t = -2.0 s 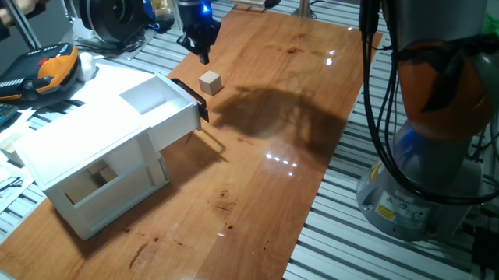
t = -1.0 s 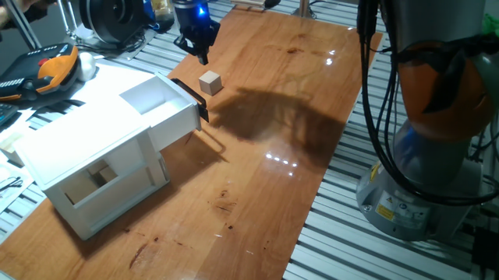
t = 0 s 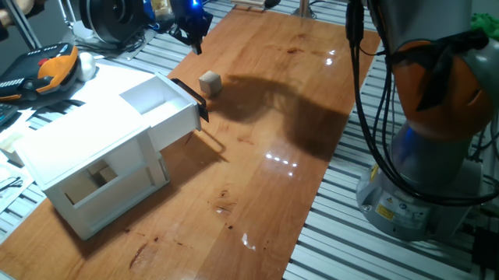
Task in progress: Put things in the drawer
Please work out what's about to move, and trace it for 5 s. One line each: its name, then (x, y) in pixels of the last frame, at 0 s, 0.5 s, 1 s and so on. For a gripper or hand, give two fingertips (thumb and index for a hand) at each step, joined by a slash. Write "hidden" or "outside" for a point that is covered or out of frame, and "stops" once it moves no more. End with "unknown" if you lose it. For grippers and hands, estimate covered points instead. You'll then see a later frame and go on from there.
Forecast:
gripper: (196, 50)/(196, 50) (197, 53)/(197, 53) (199, 59)/(200, 59) (201, 58)/(201, 58) (198, 62)/(204, 57) (197, 64)/(207, 56) (199, 68)/(209, 60) (201, 73)/(210, 65) (199, 74)/(212, 64) stops

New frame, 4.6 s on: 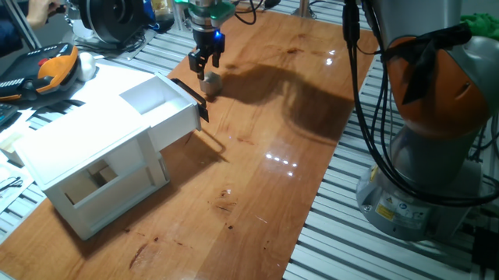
small wooden cube: (211, 83) (211, 83) (211, 83) (210, 84) (209, 84) (204, 78) (197, 70) (194, 58) (188, 49) (183, 49) (182, 50)
gripper: (199, 76)/(213, 65) (199, 78)/(213, 68) (200, 81)/(214, 71) (201, 82)/(212, 73) (201, 82)/(211, 75) (196, 76)/(206, 68) (187, 68)/(198, 59) (184, 57)/(196, 48) (180, 46)/(193, 37) (173, 44)/(186, 35) (172, 47)/(185, 37)

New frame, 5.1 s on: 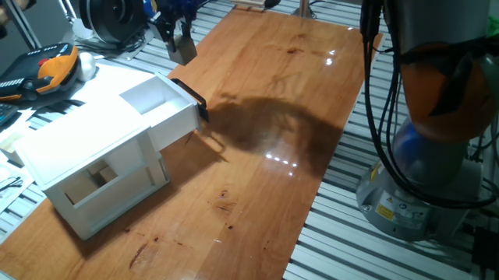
small wooden cube: (182, 50) (179, 49) (175, 47) (160, 50) (151, 61) (147, 72) (147, 82) (148, 89) (149, 94) (152, 100) (153, 105)
gripper: (172, 47)/(185, 37) (171, 46)/(185, 38) (165, 43)/(180, 35) (148, 44)/(164, 35) (139, 56)/(156, 46) (134, 68)/(152, 58) (133, 77)/(151, 68) (135, 84)/(152, 74) (135, 90)/(153, 81) (137, 95)/(155, 86) (139, 100)/(156, 91)

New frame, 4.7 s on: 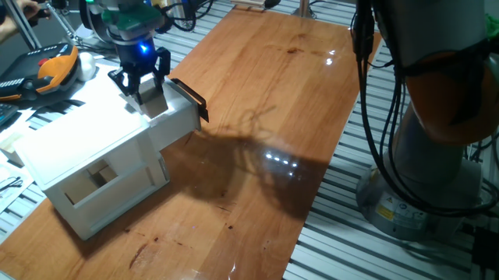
small wooden cube: (153, 103) (154, 106) (157, 107) (159, 110) (159, 110) (159, 111) (159, 113) (160, 116) stops
gripper: (139, 97)/(156, 88) (139, 101)/(157, 92) (143, 102)/(160, 93) (146, 105)/(163, 96) (146, 107)/(163, 97) (146, 108)/(163, 98) (146, 108)/(163, 98) (146, 108)/(163, 98) (143, 108)/(166, 95) (140, 101)/(165, 88) (138, 81)/(158, 72)

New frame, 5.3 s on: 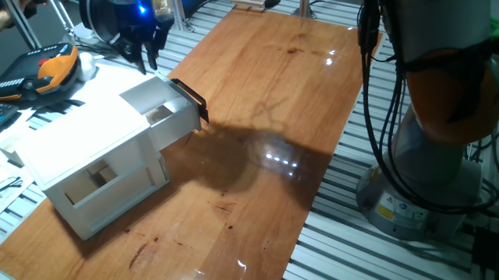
human hand: outside outside outside (47, 5)/(54, 1) (50, 6)/(57, 2) (54, 7)/(61, 2) stops
gripper: (140, 71)/(153, 65) (159, 61)/(159, 61) (170, 61)/(170, 61) (172, 69)/(180, 65) (179, 72)/(189, 68) (181, 78)/(191, 73) (181, 80)/(190, 76) (181, 82)/(190, 78) (180, 83)/(190, 79) (180, 85)/(189, 81) (182, 86)/(187, 84)

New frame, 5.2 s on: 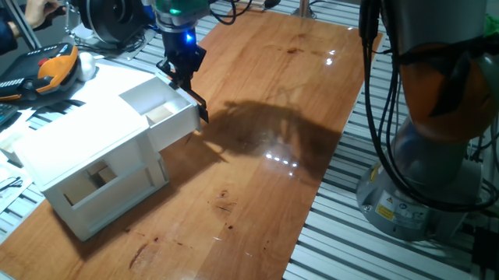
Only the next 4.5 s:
small wooden cube: (160, 118) (154, 121) (150, 124) (145, 126) (142, 128) (138, 130) hidden hidden hidden hidden
white drawer with black handle: (145, 124) (140, 127) (136, 130) (130, 132) (128, 134) (123, 137) (118, 140) (112, 143) (110, 146) (108, 148)
human hand: (55, 10)/(62, 5) (51, 10)/(57, 5) (48, 11)/(55, 6) (45, 12)/(51, 7) (43, 13)/(49, 8) (41, 15)/(47, 9) (38, 16)/(45, 10) (36, 16)/(42, 10) stops
gripper: (183, 85)/(185, 85) (178, 88)/(180, 87) (175, 89)/(177, 88) (171, 91)/(173, 90) (167, 93)/(169, 92) (163, 96)/(165, 95) (159, 98)/(161, 97) (154, 99)/(156, 98) (152, 102)/(154, 101) (150, 105)/(152, 104)

